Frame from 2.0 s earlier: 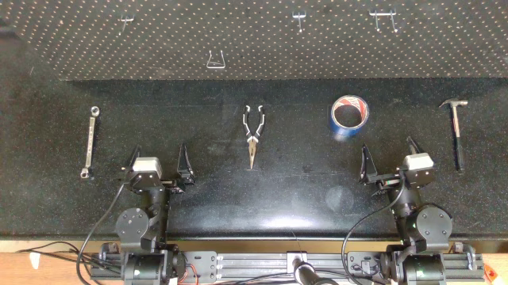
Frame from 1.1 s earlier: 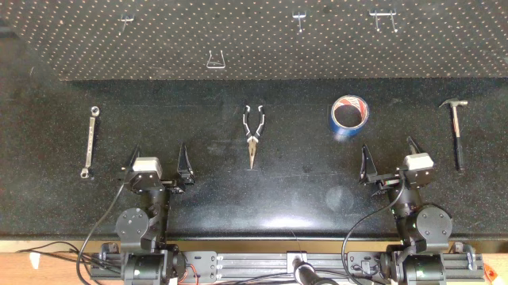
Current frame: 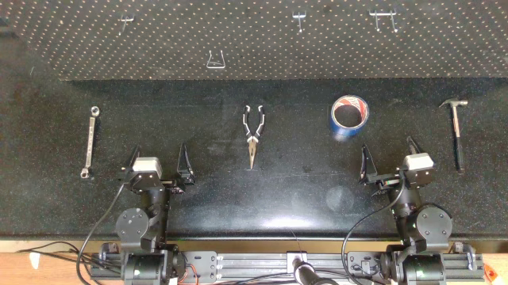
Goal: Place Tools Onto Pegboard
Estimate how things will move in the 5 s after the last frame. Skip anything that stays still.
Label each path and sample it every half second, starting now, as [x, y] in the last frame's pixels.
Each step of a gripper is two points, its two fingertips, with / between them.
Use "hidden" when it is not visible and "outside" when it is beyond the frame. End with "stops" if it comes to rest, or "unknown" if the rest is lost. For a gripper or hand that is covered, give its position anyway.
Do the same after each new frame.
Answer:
silver wrench: [90, 142] [90, 142] [90, 142] [90, 142] [90, 142] [90, 142] [90, 142] [90, 142] [92, 132] [95, 119] [100, 108]
robot's left gripper: [141, 146]/[183, 144] [150, 147]/[191, 148] [86, 160]/[129, 157] [74, 173]/[115, 169] [67, 153]/[103, 149] [76, 137]/[110, 138] [74, 138]/[106, 136] [82, 136]/[97, 137] [93, 133]/[95, 133] [83, 120]/[84, 121] [104, 102]/[106, 102]

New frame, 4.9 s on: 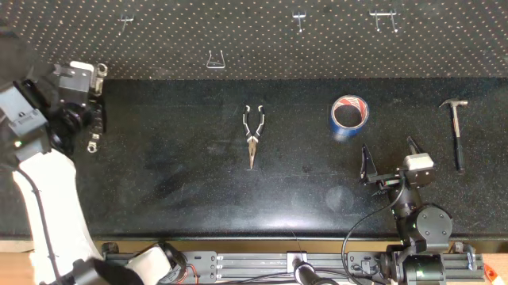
silver wrench: [97, 108] [113, 108] [125, 86] [130, 81] [125, 73] [129, 71] [133, 63] [137, 54] [140, 48] stops
robot's left gripper: [100, 97]/[102, 97] [115, 97]/[117, 97] [125, 74]/[127, 74] [130, 70]/[132, 70] [123, 61]/[125, 61] [125, 62]/[129, 62] [94, 88]/[142, 85] [133, 122]/[176, 118] [224, 151]/[261, 153] [231, 125]/[268, 120] [234, 123]/[270, 121]

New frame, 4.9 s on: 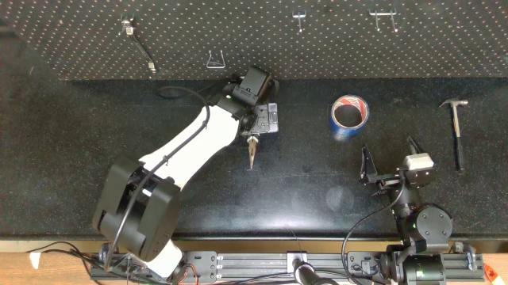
black and white pliers: [253, 135] [253, 135] [253, 135] [255, 134] [239, 106] [208, 42] [212, 46] [213, 47] [215, 55] stops
robot's left gripper: [233, 124]/[269, 121] [236, 125]/[271, 124] [245, 125]/[264, 124] [245, 125]/[264, 124] [236, 114]/[257, 114] [188, 21]/[213, 20] [199, 23]/[222, 23] [196, 17]/[220, 16] [187, 18]/[231, 18] [164, 33]/[213, 33] [138, 116]/[182, 110]

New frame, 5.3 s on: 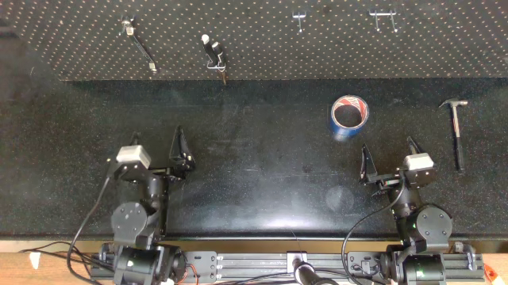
blue tape roll: [349, 116] [349, 116] [349, 116] [349, 116] [349, 116] [349, 116] [349, 116] hidden hidden hidden [302, 32]
robot's left gripper: [138, 132]/[179, 127] [132, 148]/[170, 139] [144, 146]/[185, 144] stops
robot's right gripper: [365, 142]/[405, 136] [365, 142]/[405, 136] [365, 142]/[405, 136] [365, 142]/[405, 136] [361, 141]/[399, 135] [332, 132]/[366, 126] [325, 120]/[362, 119] [316, 114]/[353, 111] [334, 112]/[335, 112] [309, 40]/[311, 39] [280, 40]/[281, 39]

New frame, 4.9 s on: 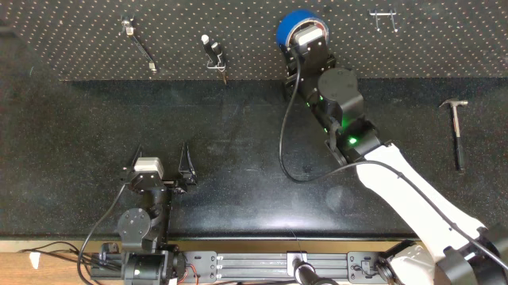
claw hammer: [456, 133] [456, 133] [456, 133] hidden [456, 133] [456, 133] [456, 133] [462, 119] [468, 101] [415, 60] [391, 43]
robot's right gripper: [282, 41]/[283, 40] [263, 44]/[294, 31] [306, 79]/[348, 65] [369, 119]/[412, 119] [437, 144]/[479, 155] [436, 150]/[474, 152] [436, 153]/[473, 154] [453, 155]/[455, 155] [469, 122]/[470, 122] [415, 70]/[417, 69] [389, 75]/[390, 75]

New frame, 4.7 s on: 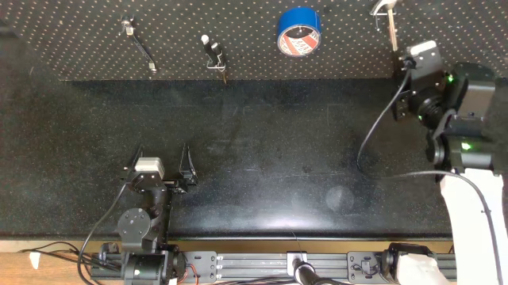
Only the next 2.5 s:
claw hammer: [394, 44] [389, 42] [385, 39] [381, 37] stops
robot's right gripper: [396, 70]/[397, 69] [371, 81]/[406, 71] [360, 115]/[404, 103] [368, 139]/[409, 138] [372, 140]/[416, 136] [372, 140]/[416, 136]

